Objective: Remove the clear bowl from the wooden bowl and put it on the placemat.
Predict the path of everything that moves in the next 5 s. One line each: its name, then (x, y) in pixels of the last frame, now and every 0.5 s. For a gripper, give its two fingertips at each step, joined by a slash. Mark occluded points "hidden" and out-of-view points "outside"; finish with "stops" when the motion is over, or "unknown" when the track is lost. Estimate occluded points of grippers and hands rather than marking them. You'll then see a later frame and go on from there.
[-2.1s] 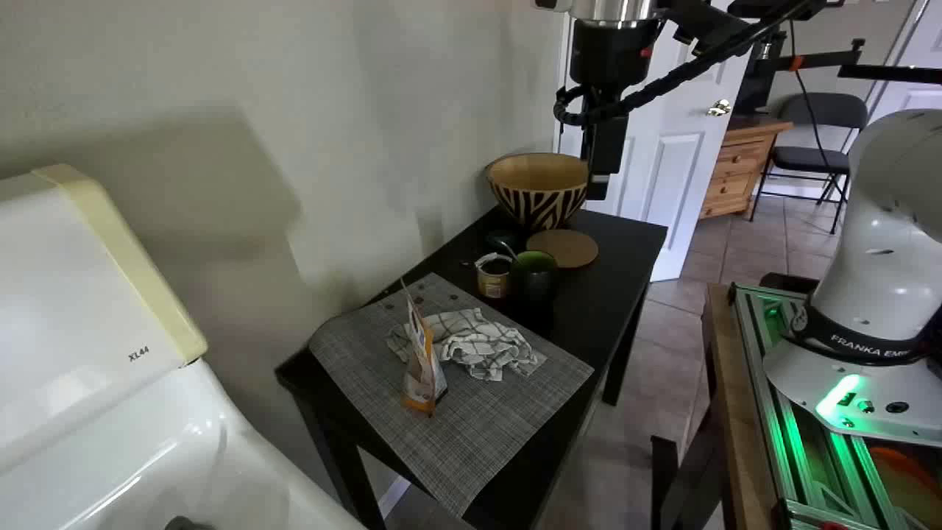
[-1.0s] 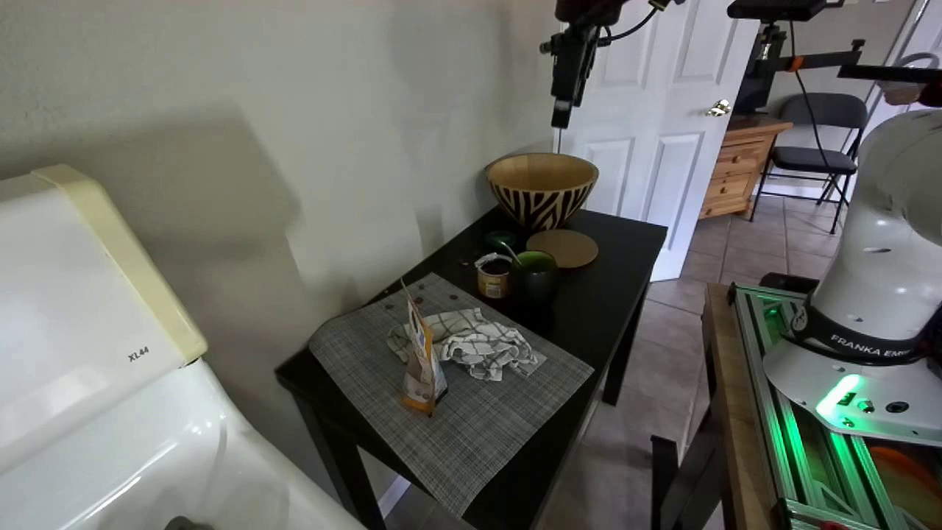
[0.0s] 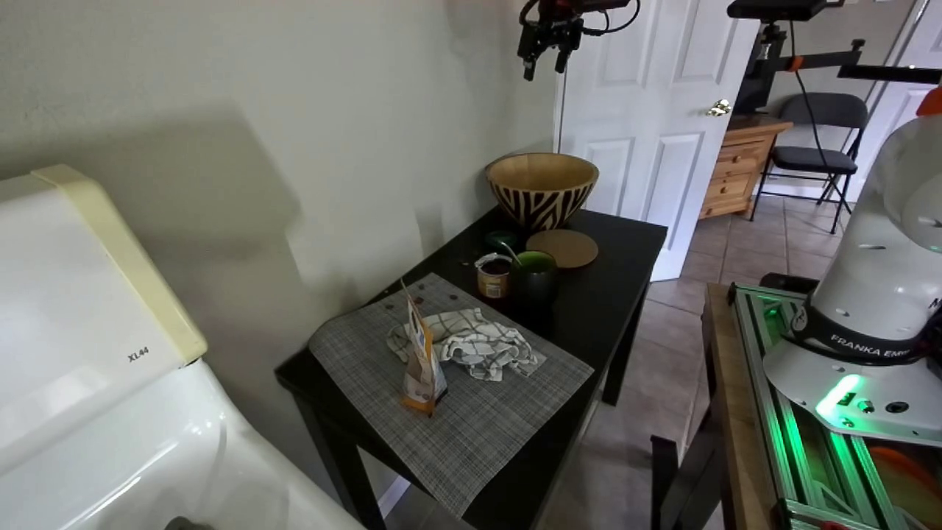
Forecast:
gripper: (559, 71)/(531, 79) (561, 83)/(529, 85) (594, 125)/(565, 126) (592, 133)/(563, 136) (573, 156)/(545, 152) (552, 182)/(530, 176) (534, 189)/(514, 183) (522, 195)/(511, 192) (516, 197)/(516, 197) (517, 197)/(516, 196) (525, 191)/(509, 187)

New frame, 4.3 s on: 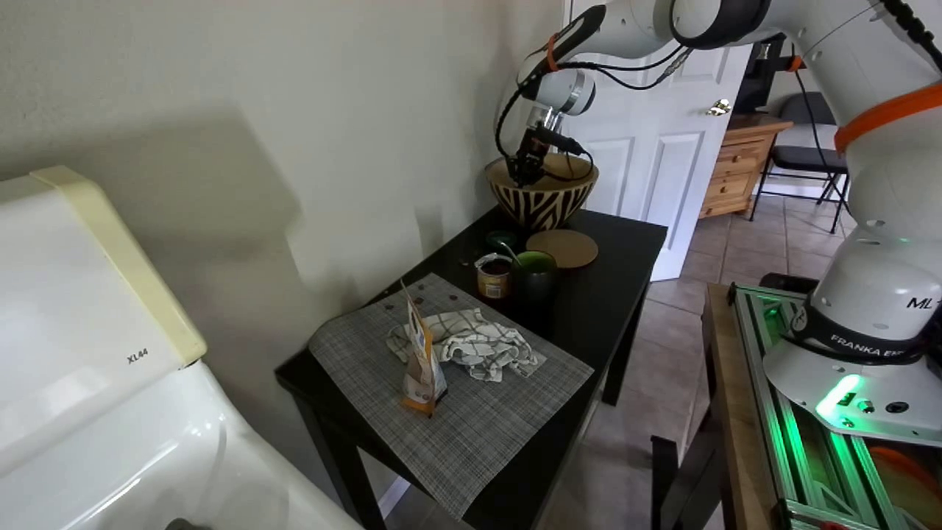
gripper: (517, 197)/(516, 197) (522, 194)/(511, 191) (535, 188)/(511, 183) (543, 193)/(519, 193) (545, 193)/(521, 194) (546, 191)/(531, 193) (541, 200)/(540, 200) (532, 175)/(532, 175) (547, 169)/(539, 170) (544, 185)/(525, 191) (529, 192)/(512, 199)

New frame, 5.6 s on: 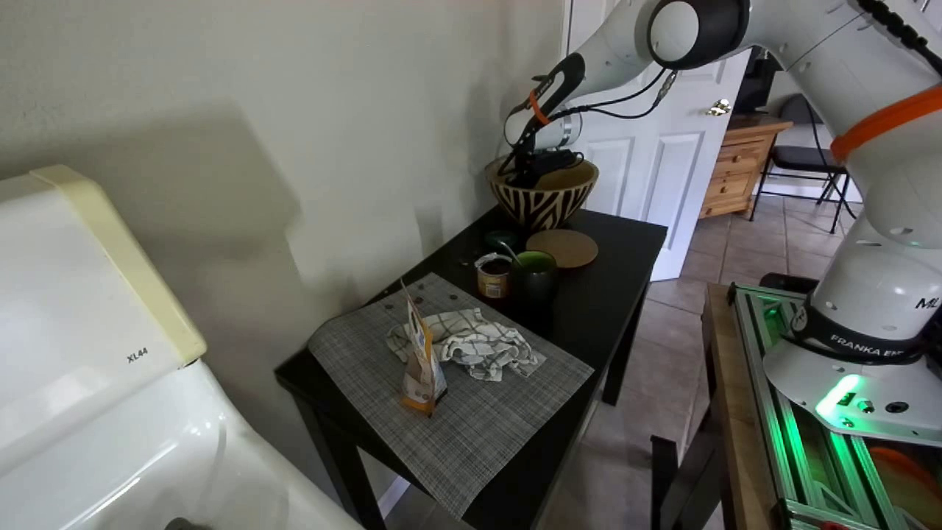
clear plastic bowl: hidden hidden (534, 162) (545, 177) (549, 229) (549, 235) (544, 250) (550, 303) (552, 348) (548, 374) (548, 377)
gripper: (522, 201)/(519, 203) (519, 185)/(517, 186) (527, 157)/(525, 158) (535, 178)/(534, 179) (550, 241)/(550, 243) (554, 245)/(555, 247) (553, 255)/(555, 258) (571, 310)/(574, 313) (581, 348)/(586, 350) (557, 370)/(567, 373) (522, 343)/(561, 359)

